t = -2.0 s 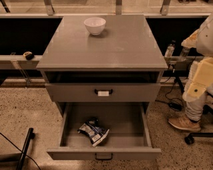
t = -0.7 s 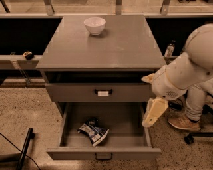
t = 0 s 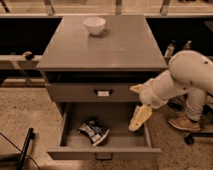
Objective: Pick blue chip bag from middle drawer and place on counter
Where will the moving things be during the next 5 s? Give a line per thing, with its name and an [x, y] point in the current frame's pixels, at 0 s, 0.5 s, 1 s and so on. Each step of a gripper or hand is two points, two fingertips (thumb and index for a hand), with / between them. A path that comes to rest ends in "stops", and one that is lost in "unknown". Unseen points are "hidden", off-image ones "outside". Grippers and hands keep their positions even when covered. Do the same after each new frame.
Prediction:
robot gripper: [130, 88]/[131, 129] [123, 105]/[121, 142] [121, 109]/[118, 146] [115, 116]/[113, 152] [111, 118]/[109, 154] [109, 117]/[106, 152] [104, 117]/[101, 147] [104, 120]/[99, 143] [100, 126]/[96, 140] [97, 130]/[93, 139] [97, 130]/[93, 136]

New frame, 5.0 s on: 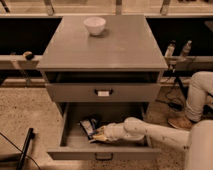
blue chip bag: [90, 129] [90, 124] [95, 119] [101, 112] [109, 98] [112, 79] [117, 59] [119, 49] [120, 45] stops
robot gripper: [97, 130]/[93, 136] [98, 126]/[95, 133] [104, 122]/[101, 131] [111, 116]/[108, 126] [121, 102]/[118, 113] [124, 82]/[121, 93] [130, 61]/[126, 72] [130, 51]/[126, 60] [129, 45]/[123, 53] stops
human hand: outside outside outside outside outside outside outside outside [207, 76]/[204, 74] [201, 85]/[197, 83] [201, 93]/[197, 93]

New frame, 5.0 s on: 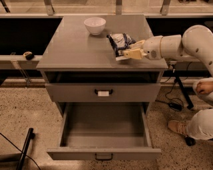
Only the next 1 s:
blue chip bag: [121, 45] [122, 47] [128, 47]
robot gripper: [129, 46]/[123, 52] [131, 40]/[122, 58] [139, 28]/[128, 62]
human hand: [201, 93]/[197, 93] [202, 89]/[199, 89] [206, 83]/[202, 84]

